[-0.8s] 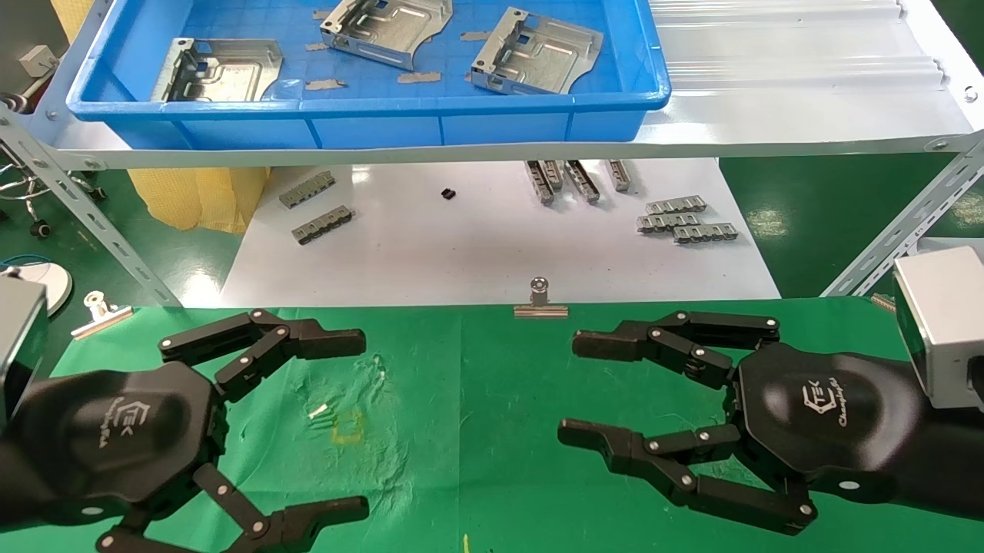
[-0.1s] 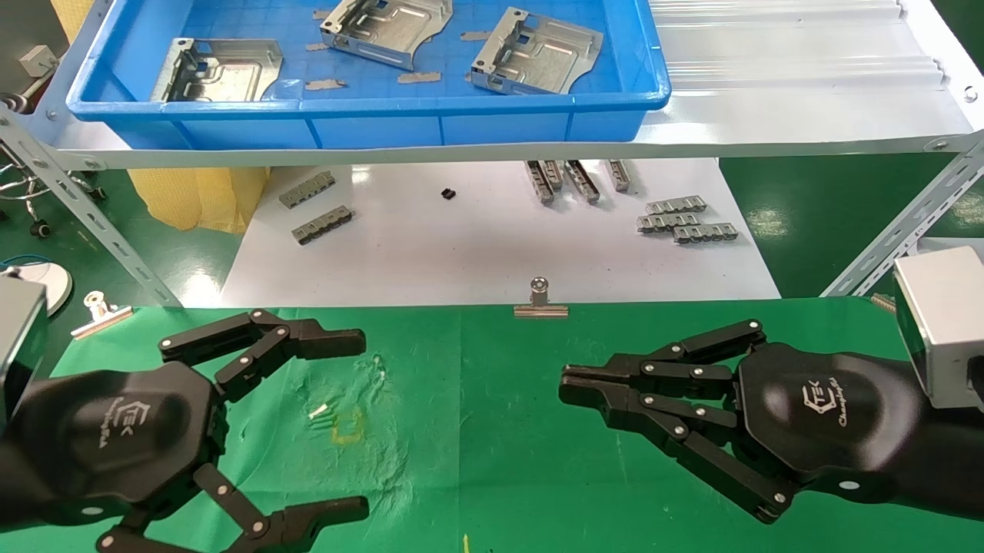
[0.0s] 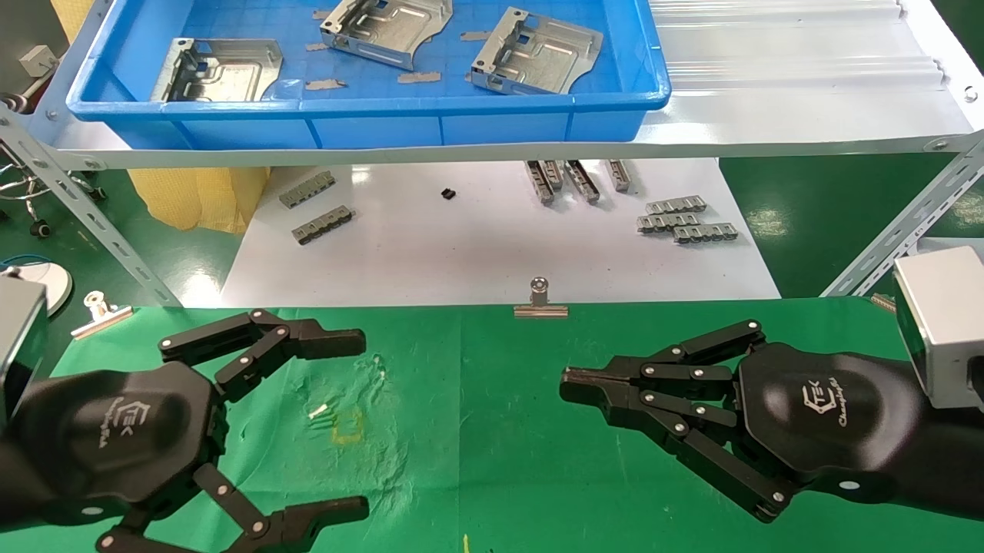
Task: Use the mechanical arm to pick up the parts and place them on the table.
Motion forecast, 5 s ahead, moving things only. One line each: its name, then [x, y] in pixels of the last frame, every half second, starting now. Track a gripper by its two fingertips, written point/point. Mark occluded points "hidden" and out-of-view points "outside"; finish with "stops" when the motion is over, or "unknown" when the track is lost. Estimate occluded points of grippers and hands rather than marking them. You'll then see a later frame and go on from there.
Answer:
stamped metal bracket: [387, 26] [387, 26] [387, 26] [387, 26] [387, 26] [388, 27] [392, 27] [434, 57] [465, 115] [412, 254] [360, 393]
robot's left gripper: [360, 485]/[357, 352] [365, 472]/[362, 339] [395, 125]/[356, 42] outside outside [378, 4]/outside outside outside [438, 93]/[433, 80] [382, 323]/[383, 311] [352, 375]/[354, 365]
robot's right gripper: [562, 389]/[563, 373] [562, 385]/[563, 377] [562, 385]/[563, 377] [562, 393]/[564, 369] [566, 425]/[574, 344] [580, 457]/[590, 323] [587, 468]/[597, 317] stops

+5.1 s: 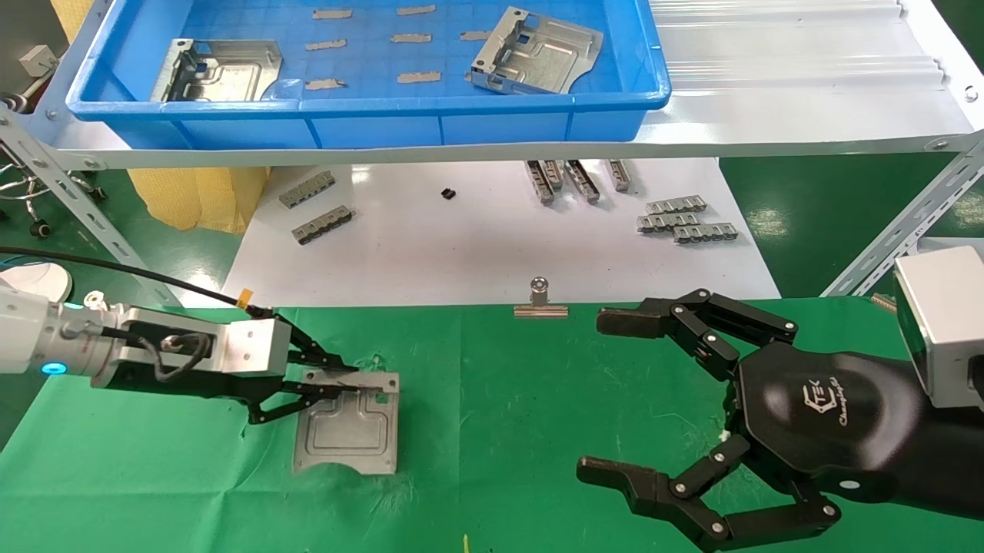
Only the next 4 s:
robot's left gripper: [352, 377]/[354, 366] [371, 366]/[370, 345] [373, 363]/[365, 317] [374, 361]/[360, 296] [371, 361]/[354, 285] [365, 386]/[351, 294] [361, 467]/[356, 341] [359, 501]/[358, 361] [359, 491]/[358, 355]

